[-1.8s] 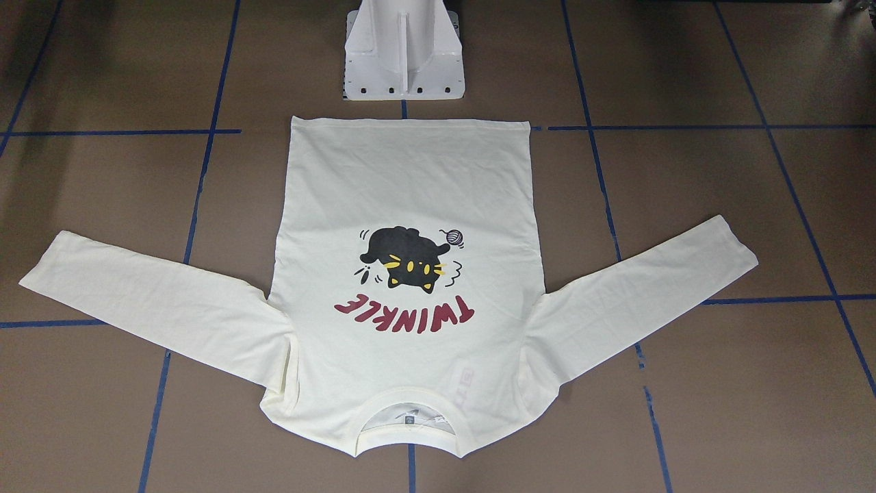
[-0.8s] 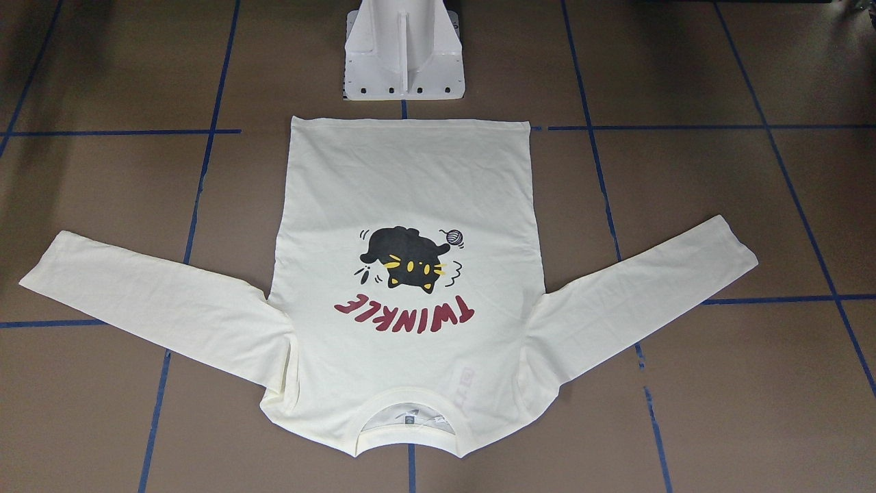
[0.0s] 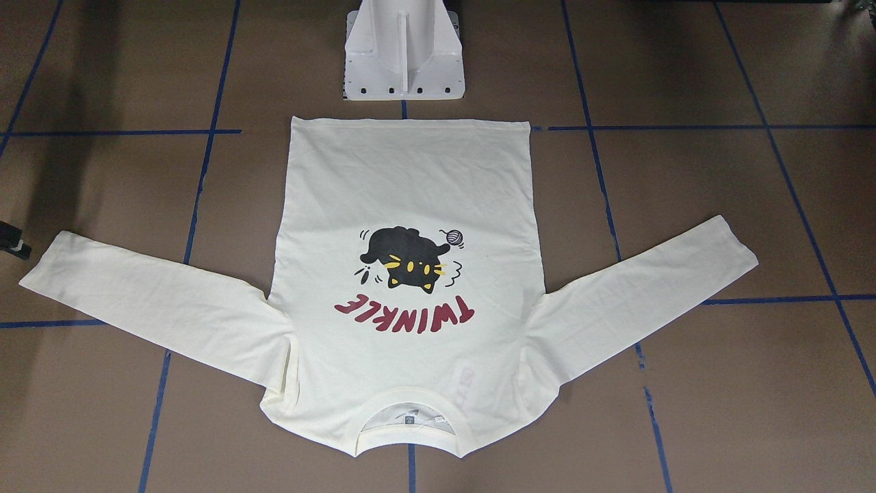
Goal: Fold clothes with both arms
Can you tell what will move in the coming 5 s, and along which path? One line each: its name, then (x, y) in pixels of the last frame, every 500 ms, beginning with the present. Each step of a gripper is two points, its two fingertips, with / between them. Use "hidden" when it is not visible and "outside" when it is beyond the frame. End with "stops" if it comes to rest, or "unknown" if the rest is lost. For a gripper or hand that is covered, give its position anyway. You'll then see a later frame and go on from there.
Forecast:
cream long-sleeve cat shirt: (402, 288) (402, 288) (403, 288) (403, 288) (407, 288) (420, 287) (444, 286) stops
robot's left gripper: outside outside outside outside outside outside outside outside outside/(844, 145) (798, 220)/(757, 213) (761, 252)/(726, 251)
robot's right gripper: (24, 254)/outside (51, 277)/(5, 276) (46, 279)/(17, 278) (40, 278)/(39, 278) (86, 262)/(86, 262) (313, 262)/(312, 262) (507, 264)/(506, 263) (555, 253)/(553, 253) (576, 248)/(548, 247) (516, 265)/(464, 259) (403, 265)/(356, 259)

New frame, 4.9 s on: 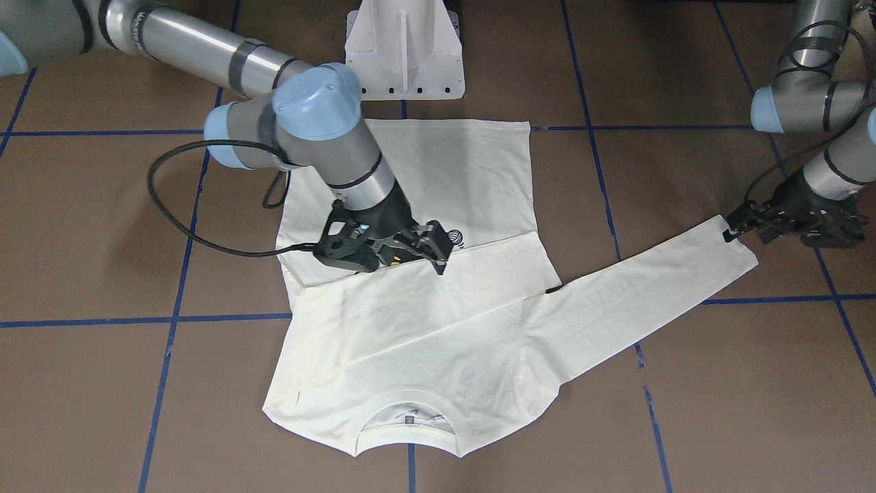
cream long-sleeve cat shirt: (445, 286) (445, 286) (445, 286) (439, 286) (431, 286) (424, 286) (415, 285) (407, 283) stops
robot's left gripper: (761, 248)/(725, 247) (761, 257)/(729, 257) (761, 261)/(733, 261) (747, 262)/(737, 262) (698, 257)/(697, 257) (508, 228)/(506, 228) (318, 221)/(316, 221) (279, 242)/(275, 242) (320, 235)/(281, 234) (434, 187)/(394, 180) (461, 179)/(424, 173)
robot's right gripper: (416, 268)/(368, 262) (394, 260)/(347, 255) (397, 257)/(350, 254) (396, 250)/(349, 247) (327, 235)/(282, 234) (133, 239)/(86, 243) (70, 234)/(20, 240) (69, 232)/(20, 238) (162, 215)/(116, 217) (286, 157)/(247, 154) (307, 133)/(278, 126)

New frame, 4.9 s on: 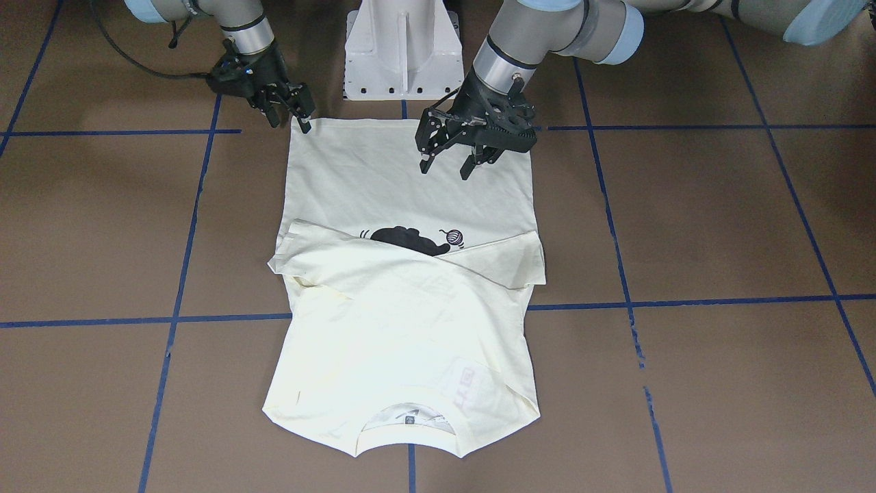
cream long-sleeve cat shirt: (407, 283) (407, 283) (407, 283) (407, 283) (407, 283) (400, 277) (393, 270) stops
robot's left gripper: (460, 179)/(422, 172) (464, 182)/(426, 176) (474, 185)/(437, 180) (475, 186)/(438, 181) (493, 188)/(457, 186) (505, 163)/(472, 164) (513, 136)/(482, 141) (510, 118)/(481, 125) (504, 111)/(479, 117) (503, 111)/(483, 116) (495, 113)/(493, 113)
robot's right gripper: (308, 134)/(277, 128) (304, 130)/(283, 124) (303, 127)/(288, 123) (300, 126)/(294, 124) (298, 122)/(297, 122) (278, 111)/(278, 111) (265, 109)/(264, 109) stops

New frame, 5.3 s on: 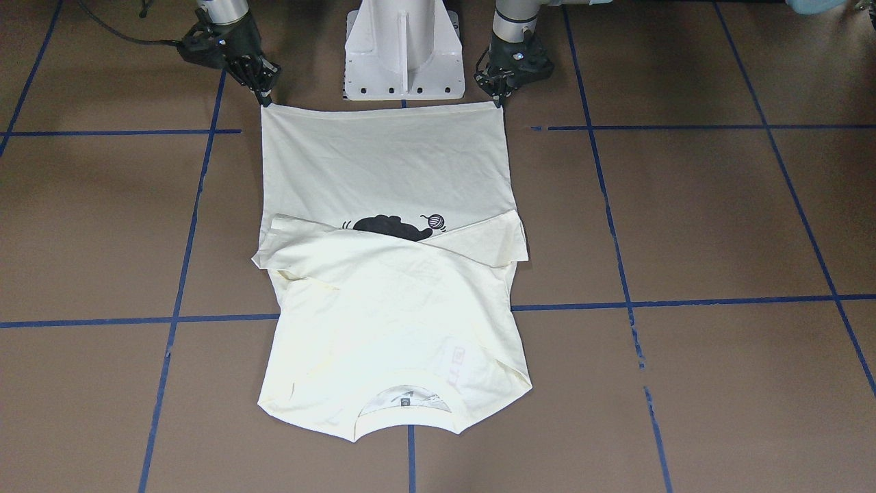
cream long-sleeve cat shirt: (391, 267) (398, 256) (402, 253) (402, 264) (401, 275) (402, 292) (403, 308) stops
robot's left gripper: (499, 107)/(499, 107) (518, 92)/(517, 92) (517, 84)/(517, 84) (510, 92)/(509, 93) (523, 185)/(523, 185) (562, 280)/(561, 281) (558, 342)/(557, 343) (559, 353)/(557, 354) (570, 337)/(551, 342) (574, 325)/(551, 330) (575, 324)/(552, 329)
robot's right gripper: (268, 107)/(267, 107) (281, 100)/(281, 100) (288, 88)/(287, 88) (280, 98)/(279, 98) (271, 171)/(271, 171) (262, 288)/(261, 288) (257, 346)/(256, 346) (261, 358)/(259, 357) (285, 300)/(259, 289) (280, 231)/(254, 219) (293, 236)/(269, 222)

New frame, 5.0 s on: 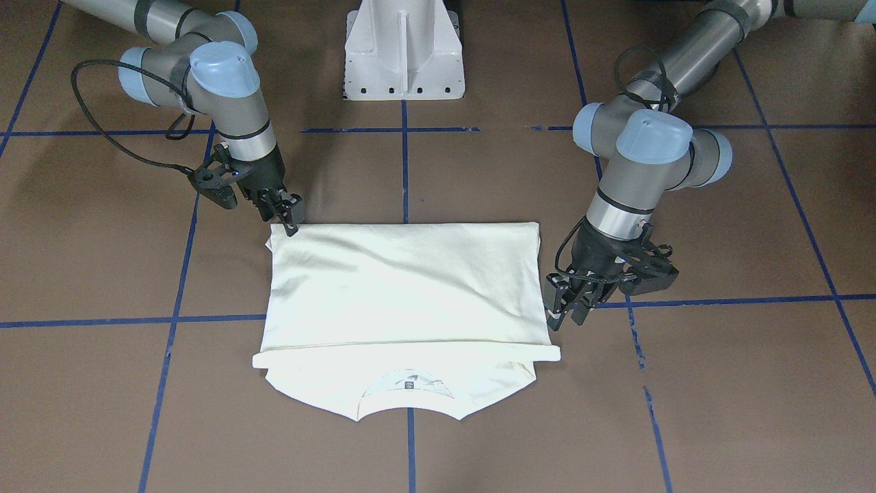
cream long-sleeve cat shirt: (404, 315) (404, 315) (382, 270) (357, 220) (341, 188) (341, 188) (342, 189) (343, 190) (349, 196) (377, 229) (405, 263)
robot's left gripper: (575, 324)/(552, 329) (576, 325)/(553, 330) (573, 324)/(550, 329) (556, 305)/(534, 308) (523, 233)/(499, 236) (484, 178)/(461, 186) (476, 179)/(455, 187) (478, 190)/(461, 196) (479, 205)/(478, 205) (509, 265)/(508, 265) (507, 350)/(505, 351)
robot's right gripper: (293, 236)/(270, 222) (287, 236)/(274, 228) (280, 190)/(279, 190) (292, 63)/(291, 63) (309, 57)/(287, 50) (289, 95)/(256, 79) (281, 118)/(249, 101) (283, 127)/(250, 110) (284, 129)/(252, 113) (289, 127)/(257, 111) (328, 135)/(294, 122)

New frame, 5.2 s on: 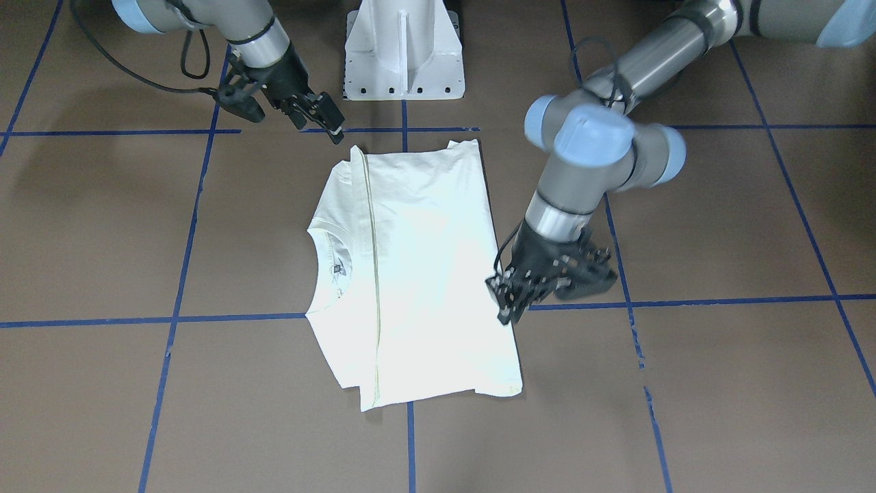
robot's left gripper: (508, 325)/(504, 326) (537, 250)/(510, 254) (533, 241)/(507, 244) (530, 238)/(504, 240) (530, 236)/(502, 239) (529, 234)/(502, 237) (530, 236)/(503, 239) (530, 237)/(503, 240) (497, 205)/(473, 210) (483, 162)/(462, 169) (477, 144)/(458, 151)
robot's right gripper: (340, 143)/(306, 130) (368, 162)/(326, 156) (381, 177)/(337, 178) (351, 176)/(307, 179) (323, 167)/(276, 171) (355, 180)/(313, 173) (358, 187)/(332, 177) (342, 181)/(337, 179) (341, 165)/(339, 164) (339, 159)/(337, 158) (339, 158)/(337, 157)

